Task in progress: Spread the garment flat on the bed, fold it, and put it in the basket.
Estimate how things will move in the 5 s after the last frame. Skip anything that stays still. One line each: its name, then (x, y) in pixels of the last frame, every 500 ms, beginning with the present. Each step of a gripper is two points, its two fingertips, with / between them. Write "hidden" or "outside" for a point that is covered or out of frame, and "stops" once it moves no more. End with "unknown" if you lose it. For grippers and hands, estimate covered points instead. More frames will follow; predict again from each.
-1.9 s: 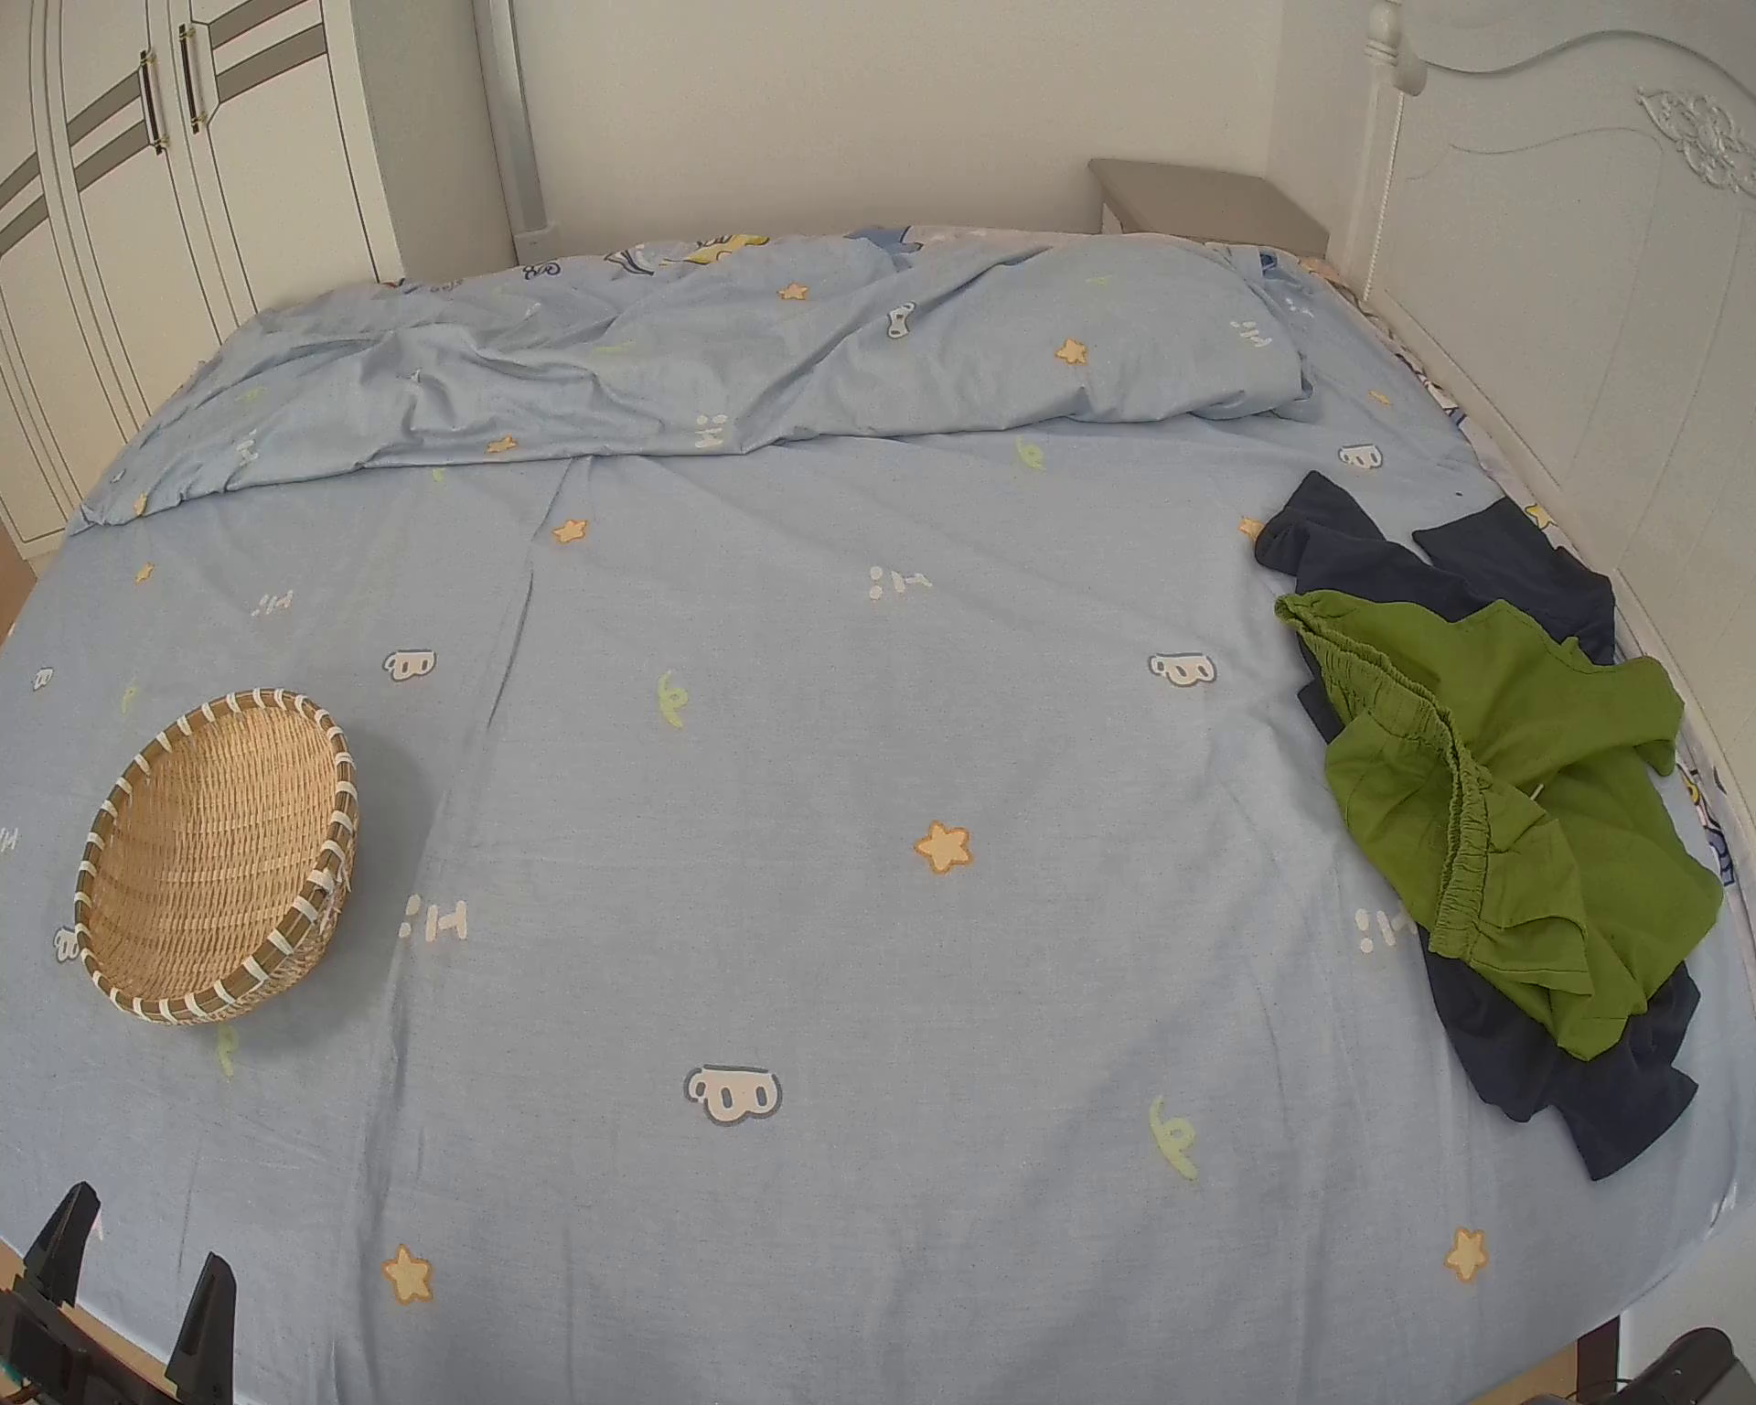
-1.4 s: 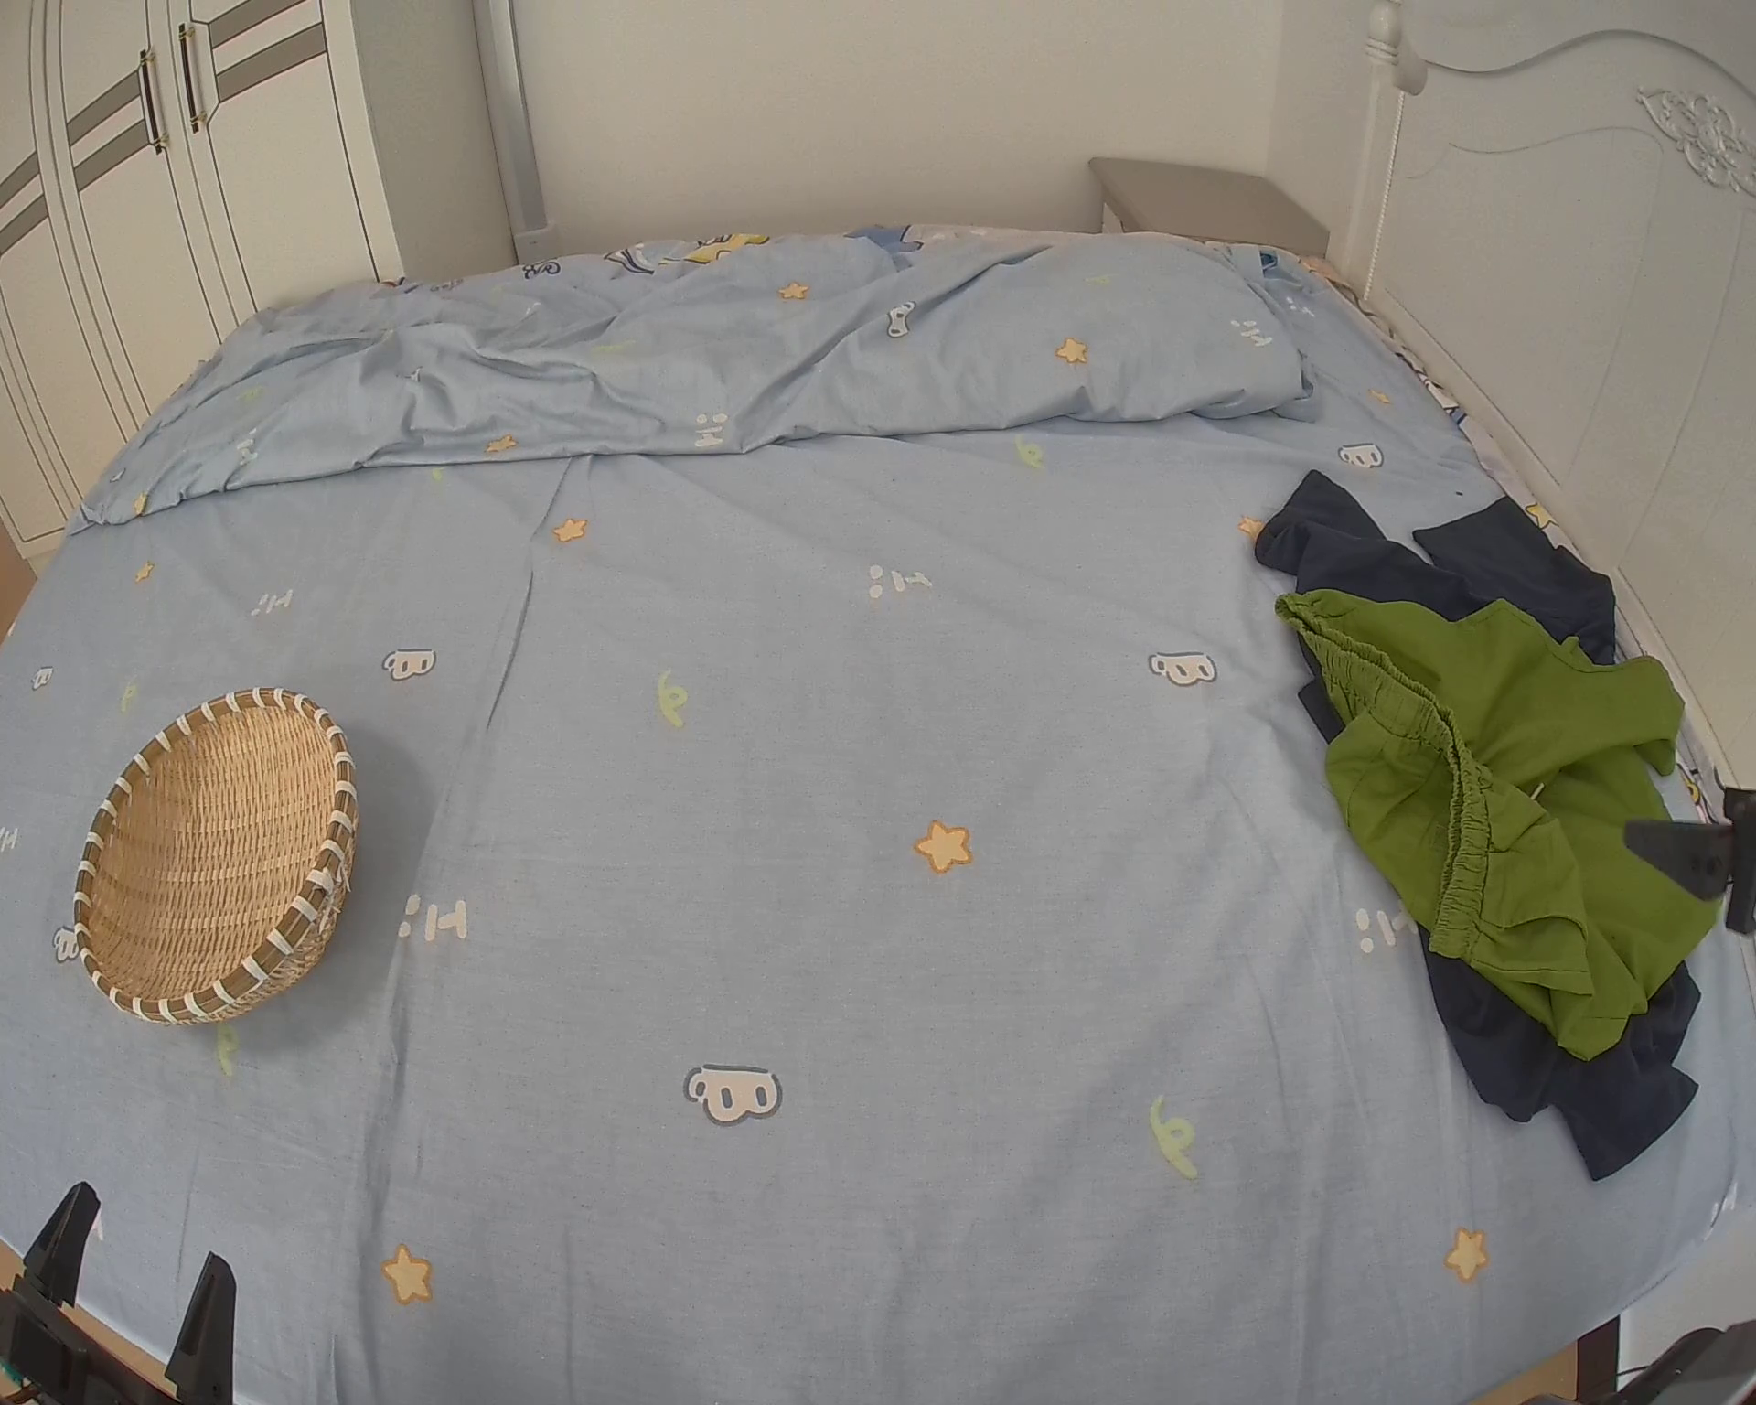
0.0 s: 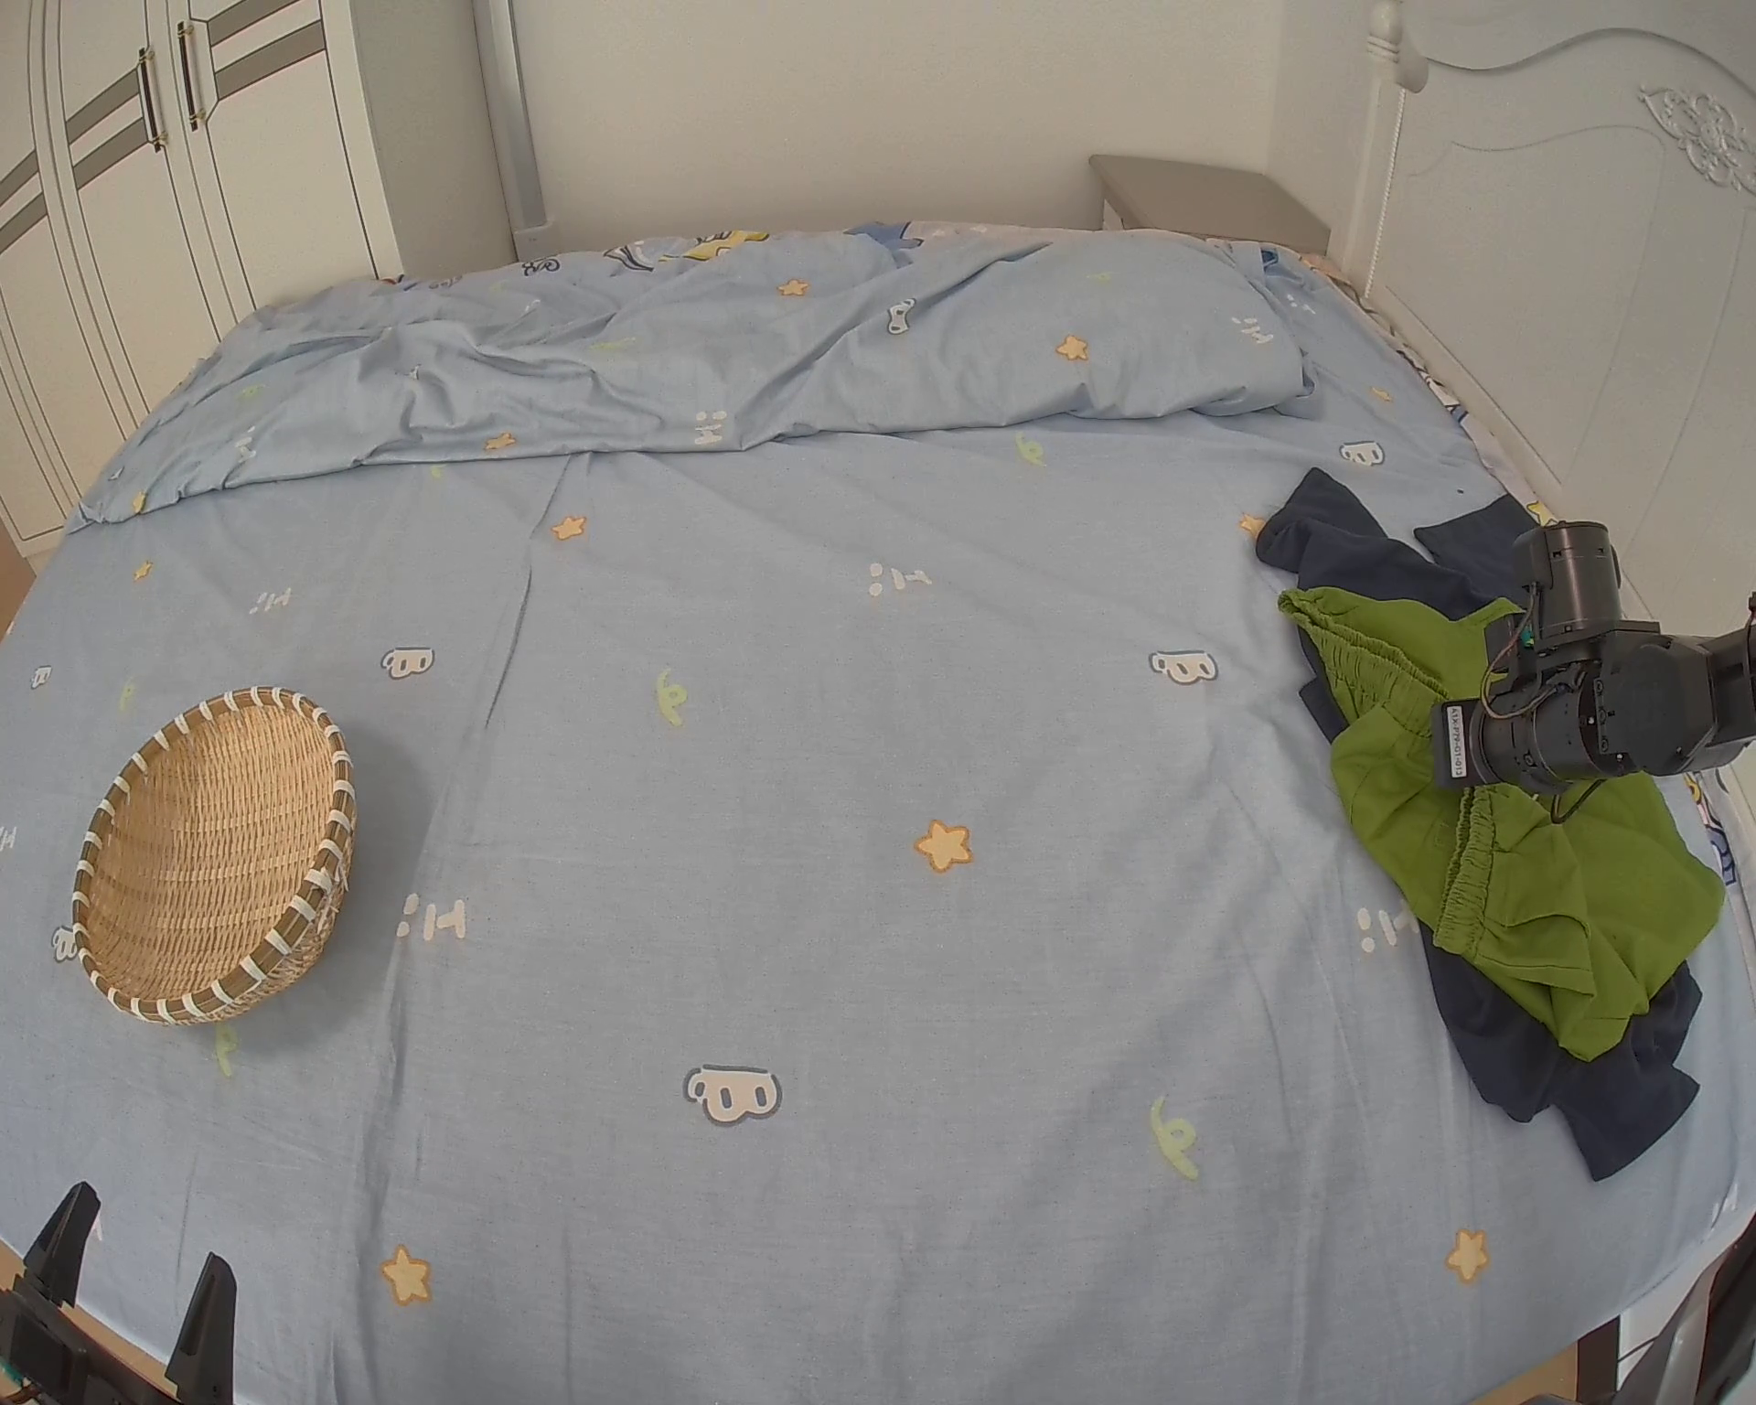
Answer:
green drawstring shorts: (1517, 799) (1526, 794) (1397, 780) (1129, 941) (1053, 1011) (1032, 1019) (1010, 1032) stops
robot's left gripper: (84, 1178)/(210, 1252) (84, 1178)/(210, 1252) (84, 1178)/(210, 1252) (84, 1178)/(210, 1252) (84, 1178)/(210, 1252) (84, 1178)/(210, 1252) (84, 1178)/(210, 1252) (83, 1176)/(211, 1253) (84, 1100)/(142, 1176) (415, 1152)/(471, 1161) (546, 1270)/(613, 1275)
robot's right gripper: (1439, 751)/(1450, 750) (1420, 710)/(1433, 710) (1291, 522)/(1306, 532) (844, 636)/(870, 646) (540, 853)/(743, 877) (565, 902)/(782, 914) (656, 1021)/(860, 1007) (993, 921)/(1149, 955) (1340, 915)/(1398, 979) (1389, 977)/(1439, 1024) (1393, 1030)/(1449, 1063)

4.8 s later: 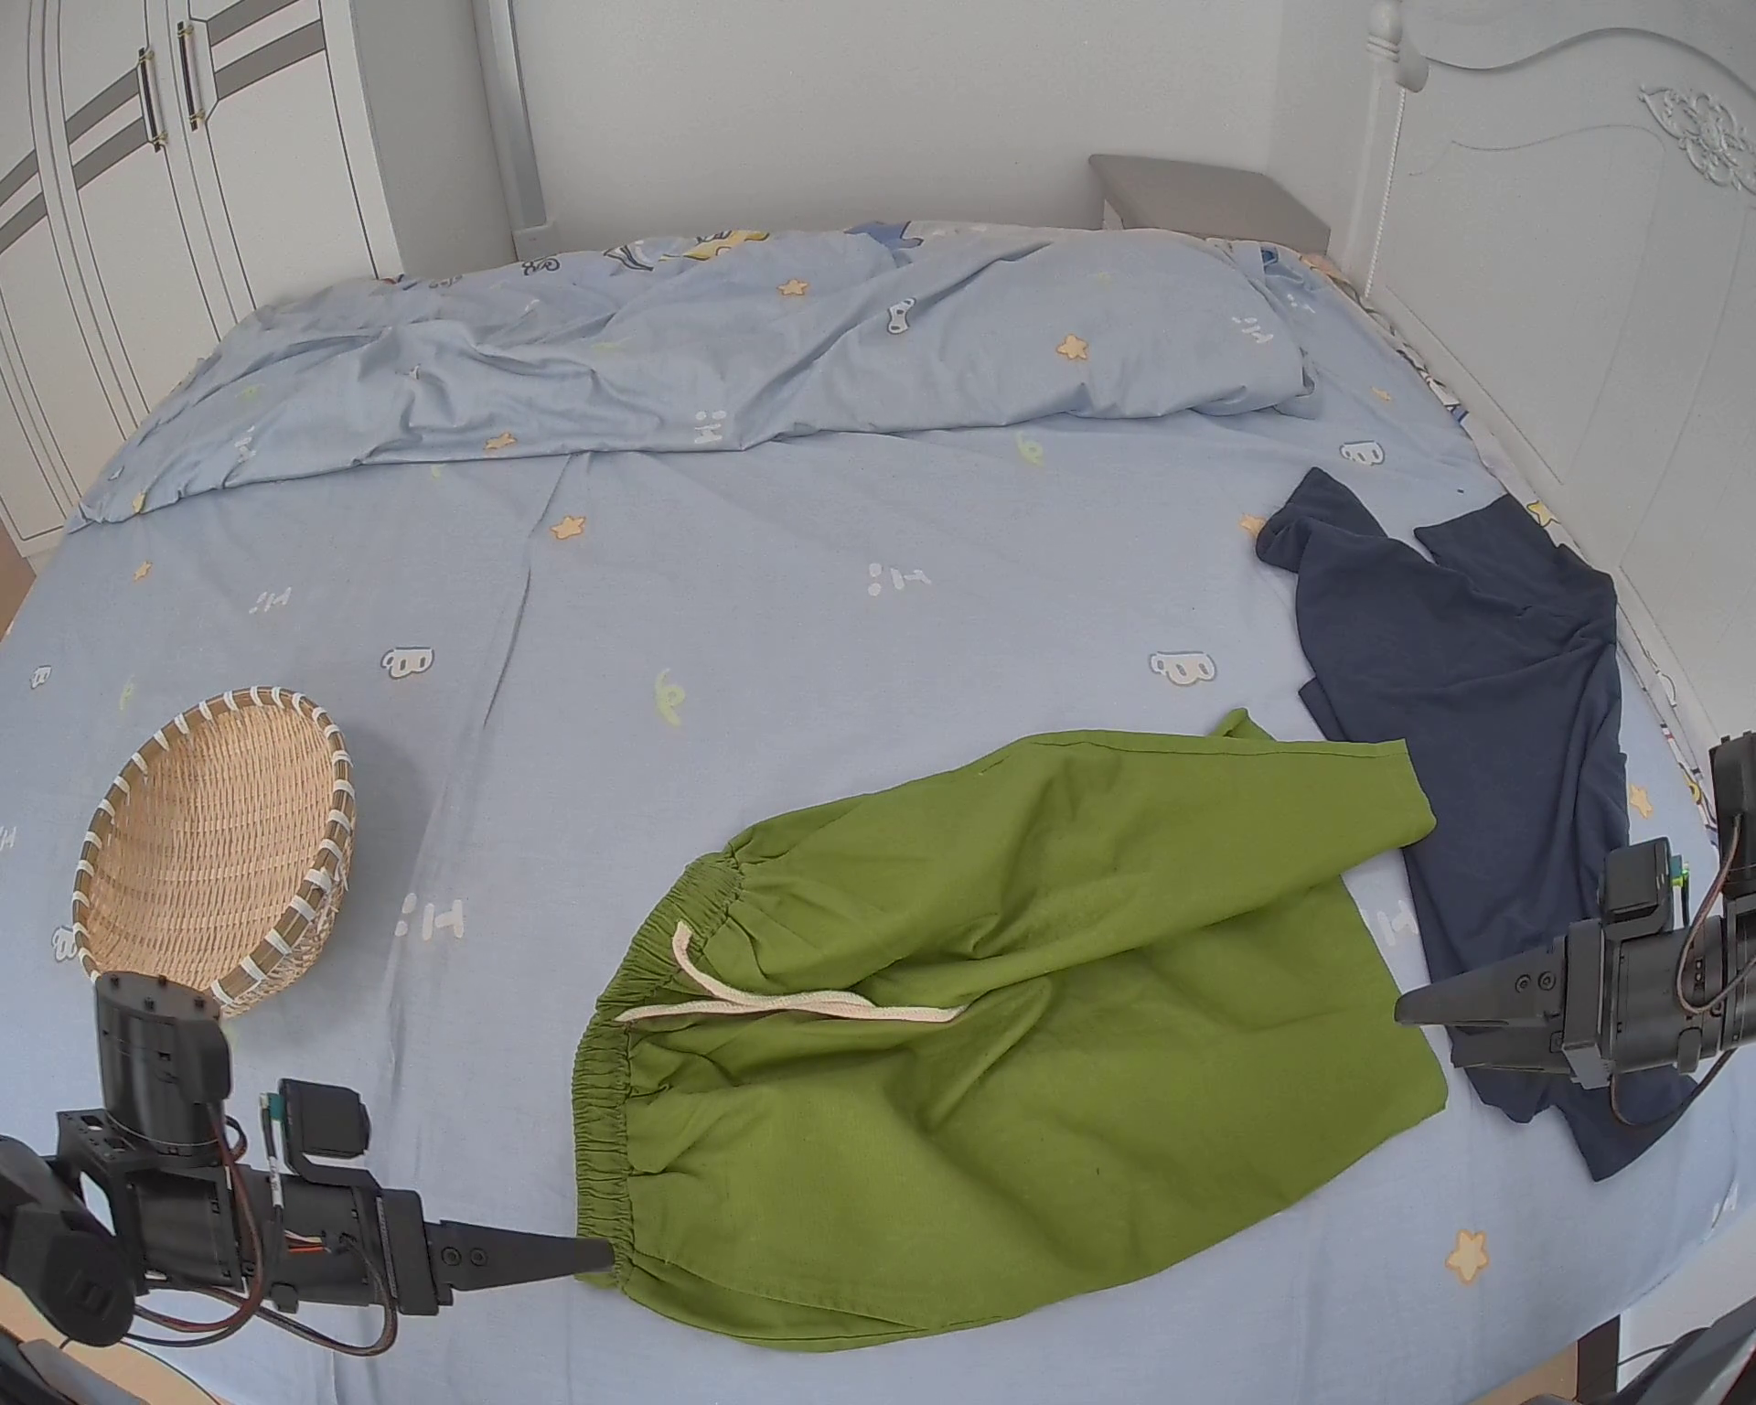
green drawstring shorts: (1010, 1032) (1010, 1032) (1010, 1032) (1010, 1032) (974, 1024) (958, 1027) (942, 1031) (938, 1032) (943, 1054) (949, 1081) (955, 1109)
robot's left gripper: (523, 1232)/(596, 1242) (560, 1282)/(628, 1276) (592, 1232)/(653, 1212) (621, 1226)/(627, 1225) (524, 1183)/(529, 1177) (482, 1186)/(486, 1180) (475, 1179)/(480, 1174) (475, 1179)/(480, 1173) (475, 1178)/(480, 1172) (472, 1185)/(477, 1179) (469, 1262)/(474, 1257)
robot's right gripper: (1392, 1015)/(1446, 1052) (1396, 1032)/(1451, 1067) (1395, 1026)/(1450, 1061) (1393, 1030)/(1449, 1065) (1375, 1085)/(1438, 1105) (1330, 1163)/(1394, 1171) (1305, 1182)/(1360, 1201) (1291, 1152)/(1339, 1182) (1314, 1160)/(1322, 1167) (1335, 1182)/(1338, 1185) (1383, 1254)/(1388, 1254)

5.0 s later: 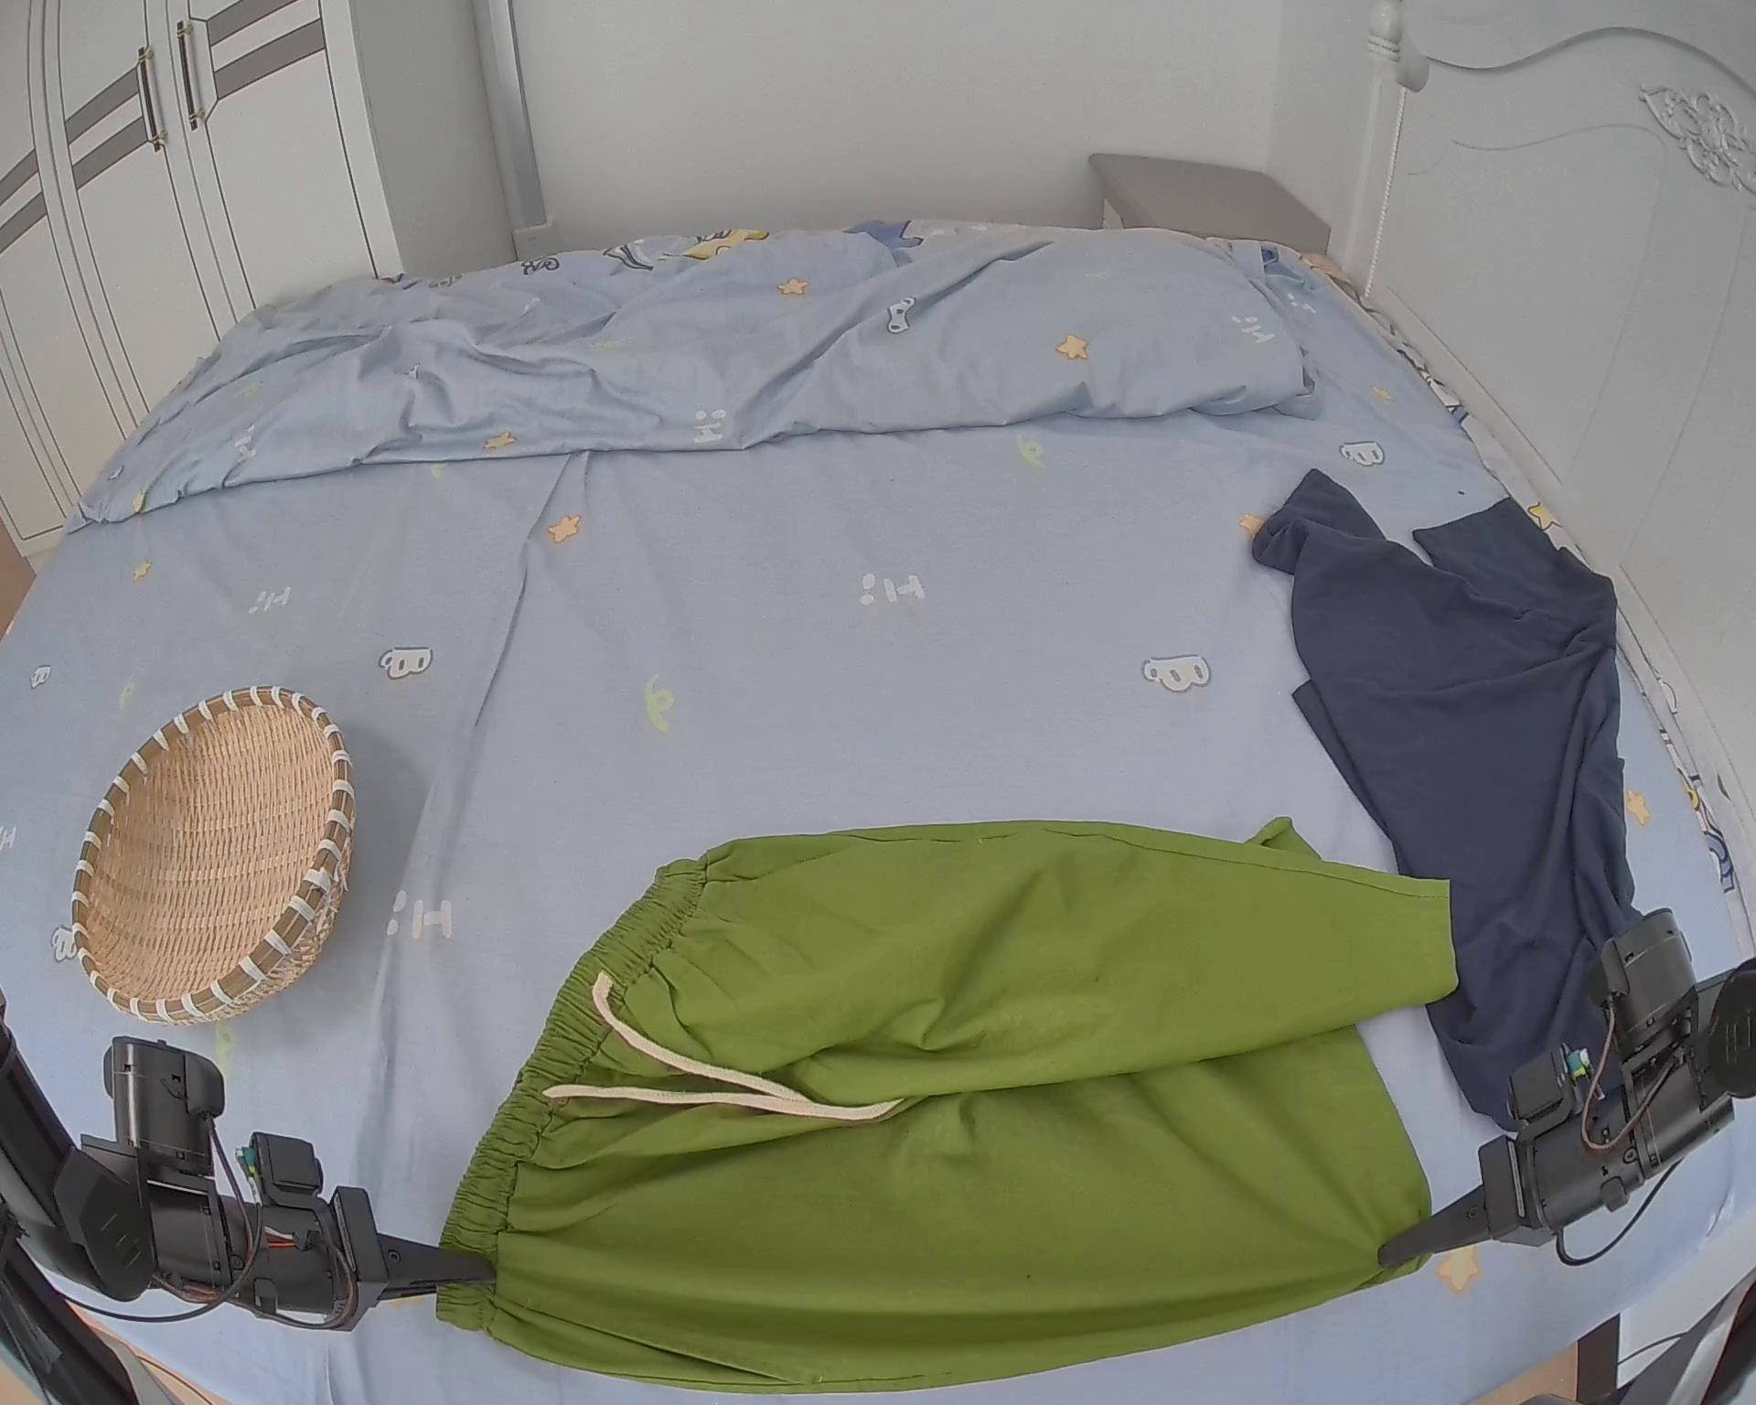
green drawstring shorts: (955, 1109) (941, 1129) (927, 1150) (916, 1155) stops
robot's left gripper: (469, 1262)/(474, 1257) (434, 1296)/(441, 1294) (415, 1321)/(424, 1320) (393, 1331)/(461, 1321) (366, 1304)/(440, 1284) (309, 1096)/(375, 1051) (452, 846)/(528, 761) (574, 915)/(657, 841) (603, 966)/(690, 897) (664, 963)/(674, 956) (585, 864)/(594, 855)
robot's right gripper: (1383, 1254)/(1388, 1254) (1368, 1292)/(1373, 1291) (1344, 1314)/(1350, 1312) (1305, 1333)/(1367, 1318) (1323, 1300)/(1391, 1284) (1400, 1145)/(1459, 1123) (1430, 901)/(1485, 894) (1398, 899)/(1455, 896) (1381, 916)/(1441, 913) (1374, 924)/(1436, 919) (1370, 925)/(1433, 923)

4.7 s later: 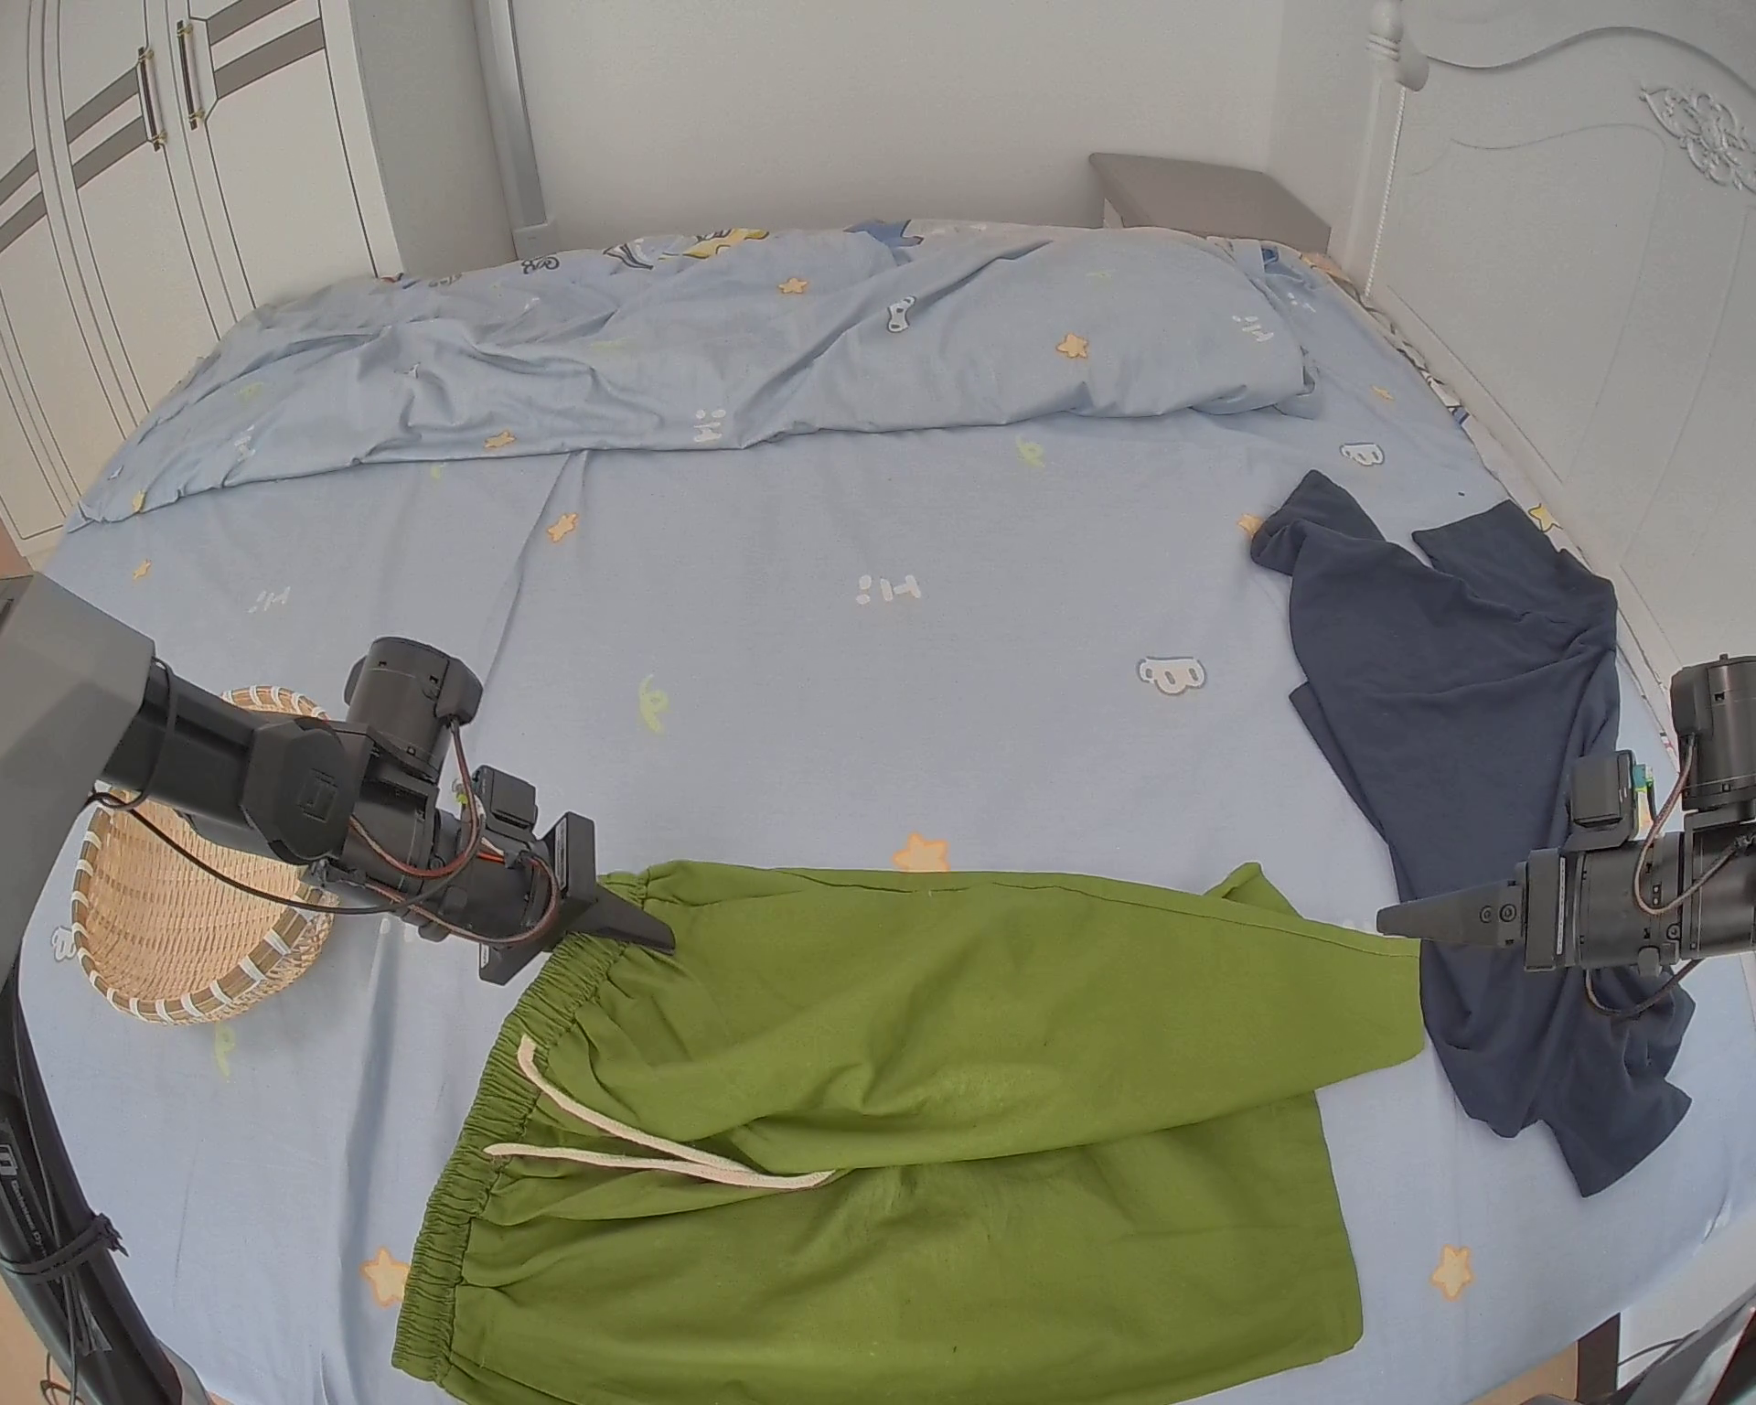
green drawstring shorts: (914, 1150) (905, 1140) (896, 1130) (889, 1122) (889, 1122) (889, 1120) (903, 1073) (895, 1024) stops
robot's left gripper: (651, 938)/(661, 930) (569, 849)/(578, 840) (572, 858)/(581, 849) (570, 858)/(579, 850) (569, 858)/(578, 849) (564, 860)/(573, 851) (551, 832)/(560, 823) (528, 783)/(536, 775) (517, 793)/(525, 786) stops
robot's right gripper: (1374, 924)/(1436, 919) (1361, 936)/(1426, 938) (1323, 928)/(1390, 940) (1280, 868)/(1346, 881) (1270, 877)/(1307, 883) (1294, 870)/(1299, 871) (1279, 681)/(1284, 682) (1229, 564)/(1234, 565) (1183, 560)/(1189, 561) (1218, 559)/(1225, 560) (1277, 581)/(1284, 582)

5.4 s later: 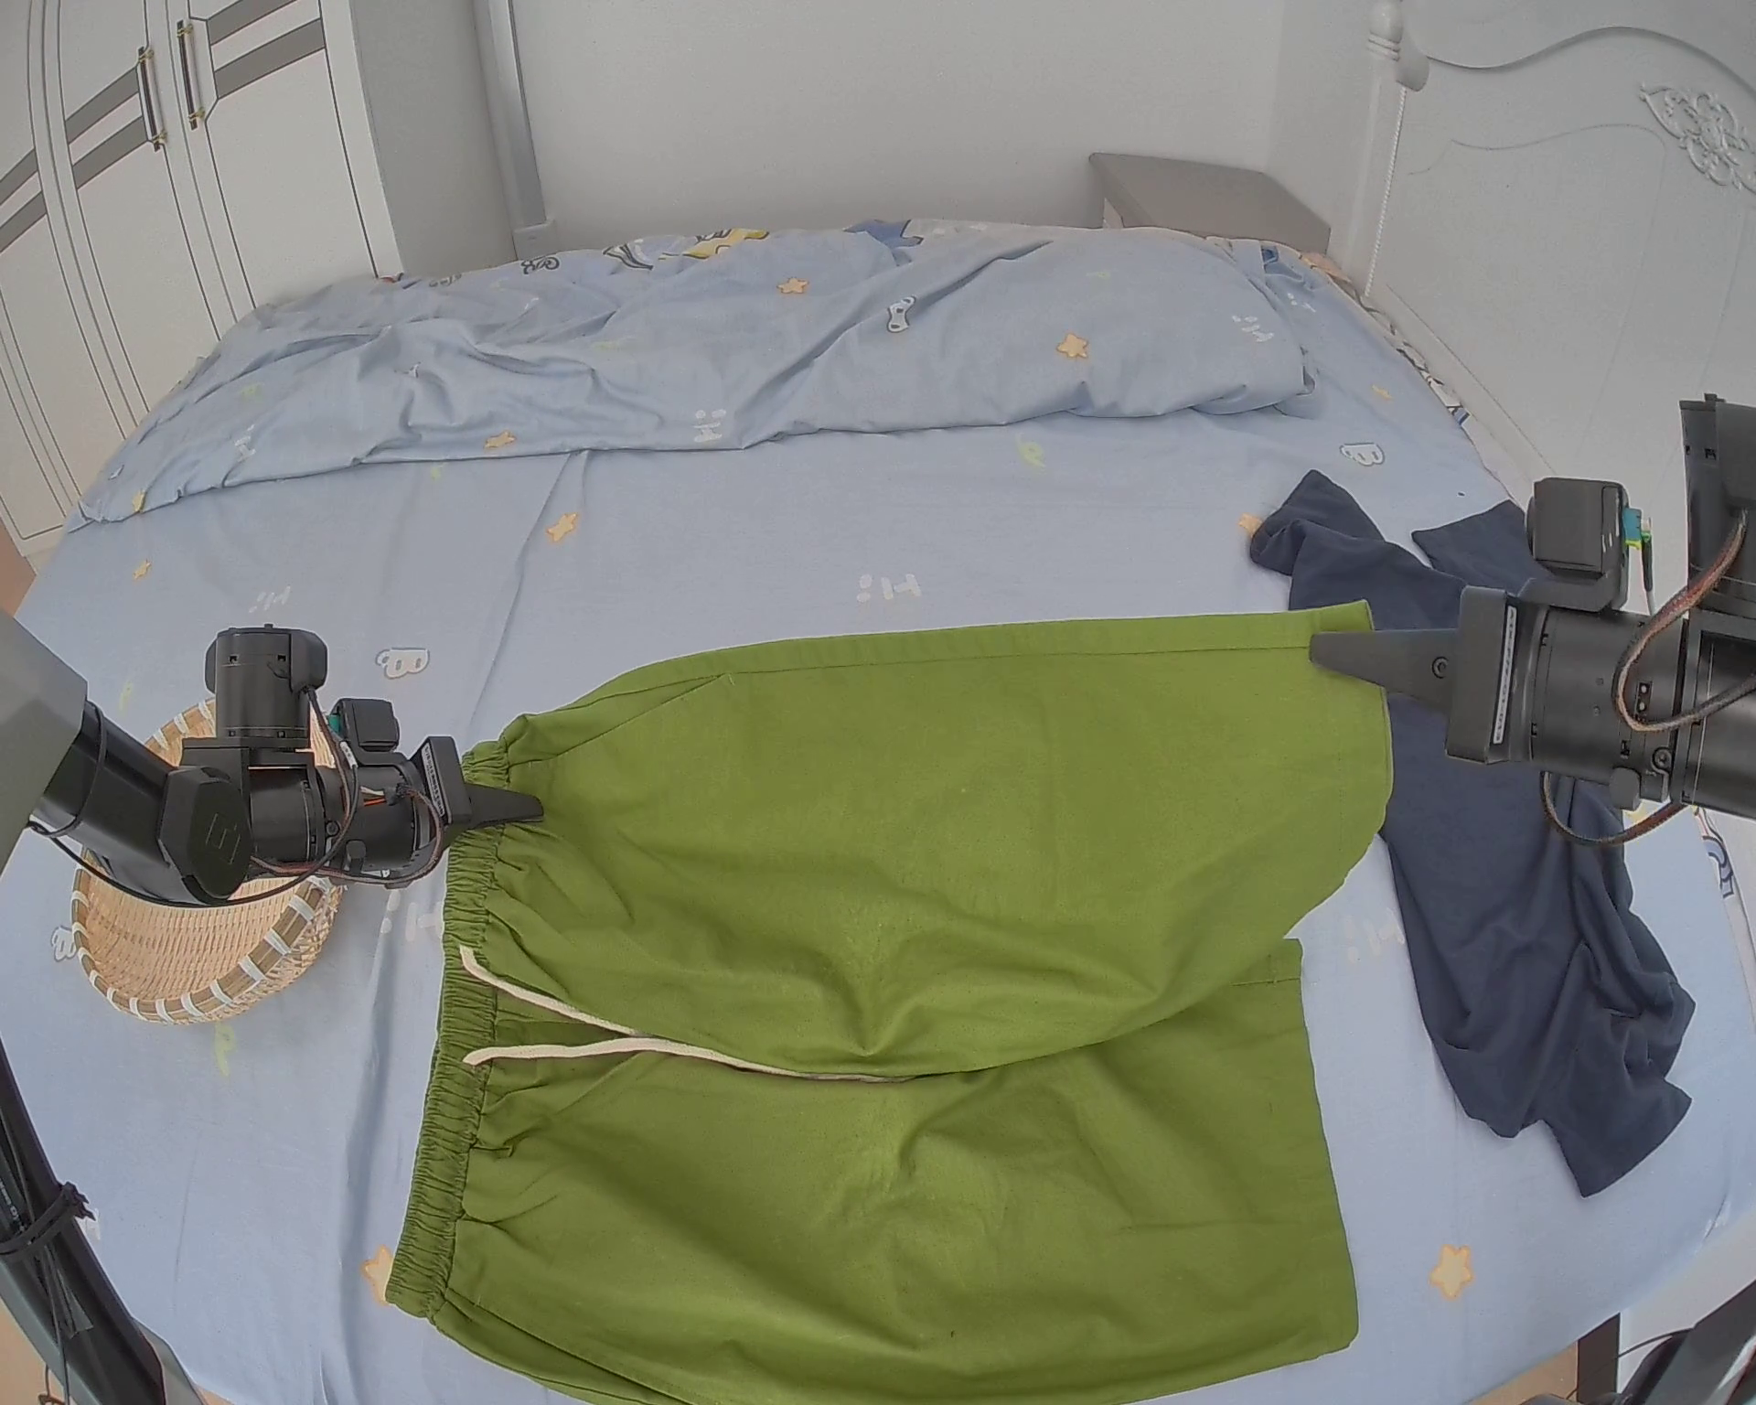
robot's left gripper: (519, 807)/(527, 800) (517, 791)/(525, 784) (511, 778)/(519, 771) (499, 760)/(507, 754) (495, 761)/(502, 755) (494, 770)/(509, 759) (472, 786)/(534, 739) (410, 775)/(477, 723) (365, 886)/(432, 832) (378, 1108)/(440, 1059) (416, 1276)/(490, 1277)
robot's right gripper: (1310, 650)/(1318, 650) (1313, 604)/(1319, 605) (1229, 548)/(1236, 549) (1172, 554)/(1178, 556) (1150, 562)/(1156, 564) (1144, 616)/(1159, 620) (1104, 607)/(1189, 630) (1165, 556)/(1251, 590) (1259, 731)/(1341, 767) (1320, 1039)/(1395, 1048) (1339, 1166)/(1402, 1159)

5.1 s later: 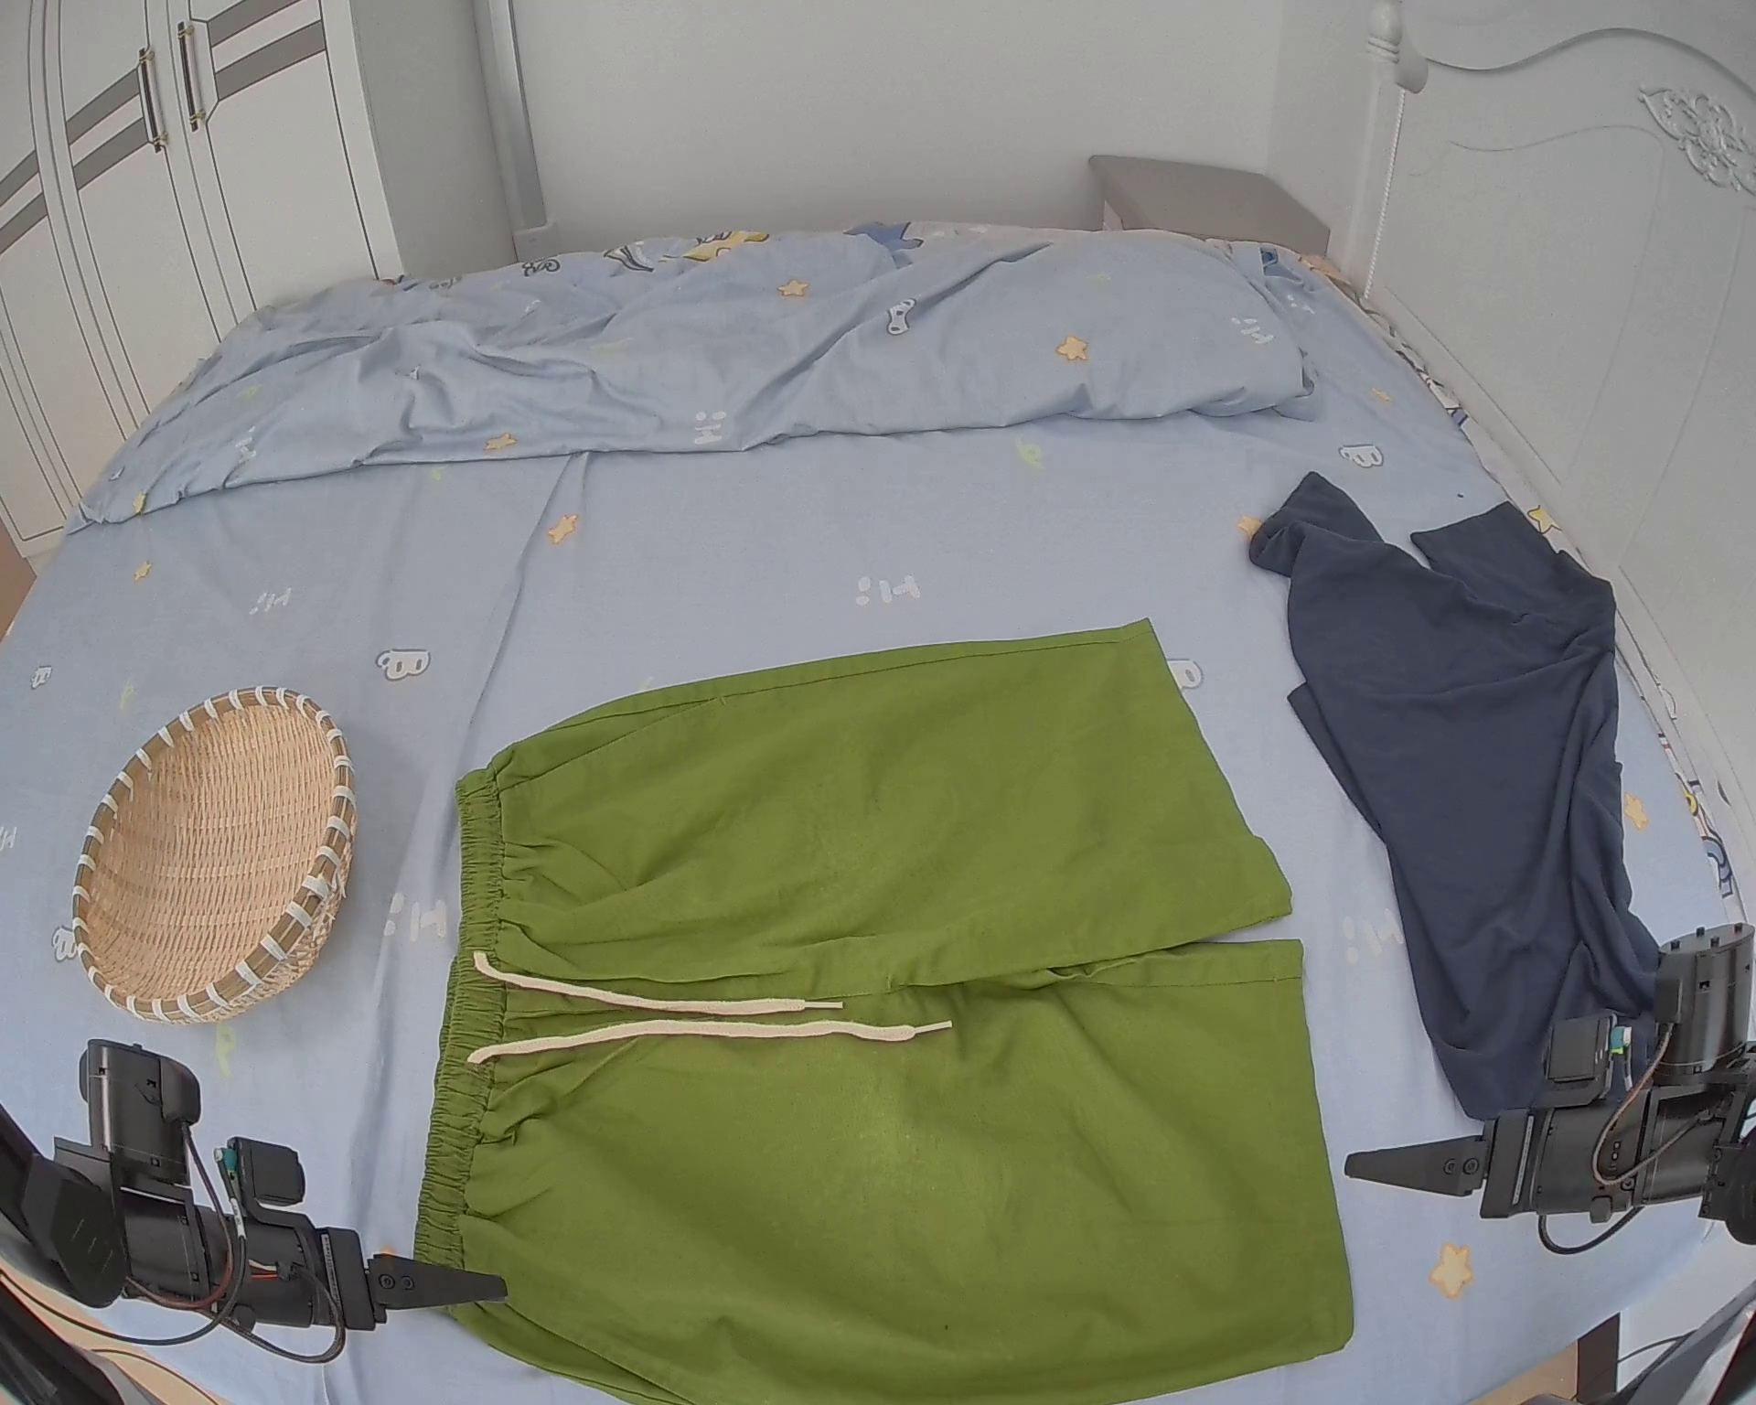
green drawstring shorts: (881, 1029) (881, 1029) (880, 1029) (879, 1029) (878, 1029) (878, 1029) (878, 1029) (878, 1029) (878, 1029) (876, 1008) (877, 903)
robot's left gripper: (417, 1280)/(492, 1280) (395, 1268)/(467, 1260) (419, 1265)/(488, 1259) (446, 1255)/(458, 1253) (433, 1255)/(440, 1254) (428, 1249)/(435, 1248) (428, 1248)/(435, 1248) (428, 1250)/(435, 1249) (428, 1249)/(435, 1248) (428, 1201)/(434, 1194) (382, 992)/(387, 982)
robot's right gripper: (1340, 1167)/(1404, 1160) (1340, 1180)/(1403, 1172) (1342, 1186)/(1405, 1178) (1344, 1185)/(1407, 1178) (1318, 1248)/(1384, 1232) (1264, 1345)/(1337, 1322) (1242, 1367)/(1315, 1339) (1278, 1362)/(1292, 1357) (1285, 1360)/(1292, 1357) (1311, 1247)/(1318, 1246) (1362, 885)/(1368, 890)

